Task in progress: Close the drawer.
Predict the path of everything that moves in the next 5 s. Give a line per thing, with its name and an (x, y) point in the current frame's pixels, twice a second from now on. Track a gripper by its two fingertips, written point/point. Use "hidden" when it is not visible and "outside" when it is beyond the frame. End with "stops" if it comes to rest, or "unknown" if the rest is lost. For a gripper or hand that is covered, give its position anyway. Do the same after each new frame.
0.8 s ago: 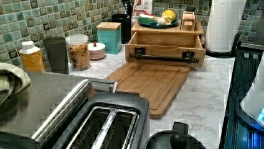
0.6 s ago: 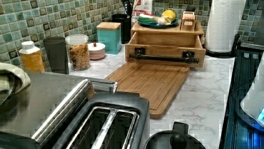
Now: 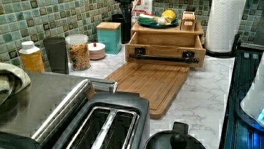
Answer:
wooden drawer with black handle: (166, 50) (166, 50) (166, 50) (166, 50) (166, 50) (166, 50) (166, 50) (166, 48) (166, 44) (166, 41) (166, 40)
black robot gripper: (126, 22)/(128, 21) (135, 37)/(137, 36) (143, 50)/(144, 49) (147, 57)/(149, 57) (150, 59)/(152, 58) (158, 64)/(159, 63) (161, 70)/(163, 69) (163, 71)/(164, 70) (163, 67)/(164, 66) (160, 59)/(161, 58) (161, 55)/(162, 55)

